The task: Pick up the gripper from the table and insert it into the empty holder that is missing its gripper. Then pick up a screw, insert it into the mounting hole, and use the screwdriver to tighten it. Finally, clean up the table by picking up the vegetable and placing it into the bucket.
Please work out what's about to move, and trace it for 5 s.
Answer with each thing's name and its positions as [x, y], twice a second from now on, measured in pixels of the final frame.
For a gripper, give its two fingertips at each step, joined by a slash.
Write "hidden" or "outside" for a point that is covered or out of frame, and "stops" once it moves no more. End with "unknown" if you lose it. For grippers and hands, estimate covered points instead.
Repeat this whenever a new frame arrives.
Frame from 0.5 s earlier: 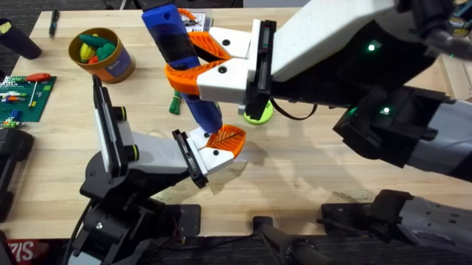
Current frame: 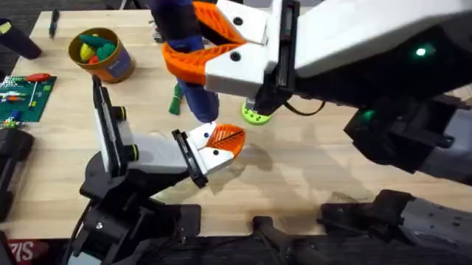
blue electric screwdriver: [185, 50] [182, 52] [179, 55] [176, 57] [176, 60] [175, 66] [175, 68] [174, 68] [173, 67] [177, 62] [195, 53]
right gripper: [164, 47]/[177, 5] [161, 51]/[173, 9] [157, 55]/[169, 12] [155, 59]/[166, 16] [155, 61]/[165, 20] [154, 66]/[164, 27] [153, 68]/[164, 30] [153, 68]/[163, 30] [152, 67]/[163, 29] [155, 63]/[166, 24] [175, 54]/[186, 14]

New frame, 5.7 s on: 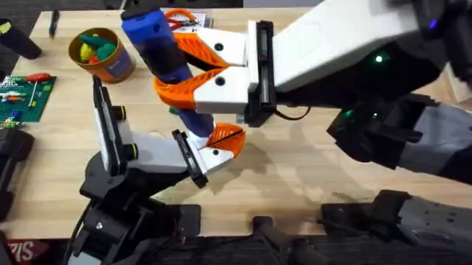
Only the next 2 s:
blue electric screwdriver: [173, 71] [172, 72] [171, 73] [170, 74] [169, 61]
right gripper: [155, 79]/[162, 35] [154, 81]/[161, 36] [153, 82]/[160, 36] [153, 82]/[159, 37] [150, 69]/[158, 21]

